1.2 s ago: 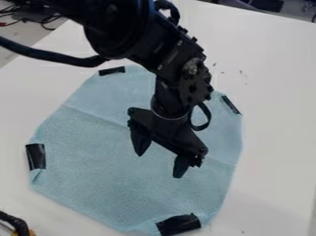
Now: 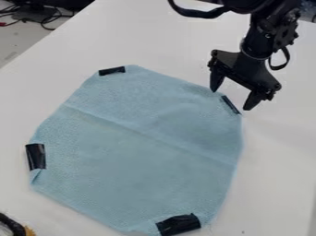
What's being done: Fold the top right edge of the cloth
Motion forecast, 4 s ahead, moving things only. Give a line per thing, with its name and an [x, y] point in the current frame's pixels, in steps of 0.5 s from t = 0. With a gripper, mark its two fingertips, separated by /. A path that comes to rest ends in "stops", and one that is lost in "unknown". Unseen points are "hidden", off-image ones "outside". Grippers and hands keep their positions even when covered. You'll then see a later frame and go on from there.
light blue cloth with taped corners: [141, 148] [141, 148] [143, 147] [146, 146] [142, 145] [136, 150] [132, 154] stops
black robot gripper: [213, 91]/[246, 109] [216, 95]/[246, 111] [222, 98]/[246, 112] [229, 101]/[241, 108] [214, 94]/[218, 96] [178, 114]/[182, 116] [151, 126]/[166, 132] [155, 97]/[189, 112] [169, 89]/[202, 109]

